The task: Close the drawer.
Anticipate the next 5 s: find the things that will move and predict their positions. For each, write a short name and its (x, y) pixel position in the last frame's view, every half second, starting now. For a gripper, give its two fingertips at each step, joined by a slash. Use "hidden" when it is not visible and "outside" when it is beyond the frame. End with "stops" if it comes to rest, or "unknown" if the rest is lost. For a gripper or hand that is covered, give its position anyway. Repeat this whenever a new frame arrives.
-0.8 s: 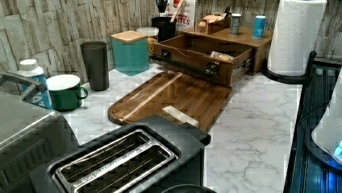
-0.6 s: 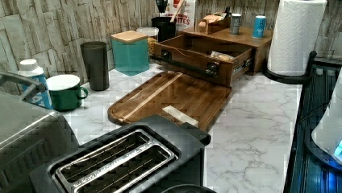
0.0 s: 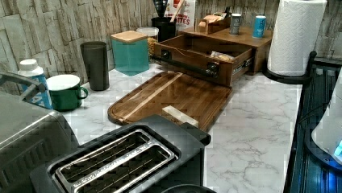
wooden drawer with black handle: (201, 59) (201, 59) (201, 59) (201, 59) (201, 59) (201, 59) (201, 59) (204, 57) (208, 55) (217, 50) (224, 46)
black robot gripper: (160, 13)/(163, 13) (162, 36)/(164, 36) (163, 56)/(166, 56) (162, 65)/(165, 66) (163, 69)/(166, 70) (165, 74)/(167, 75) (169, 79)/(172, 79) (175, 76)/(178, 76) (181, 73)/(184, 73) (191, 64)/(194, 65) (200, 58)/(203, 59)

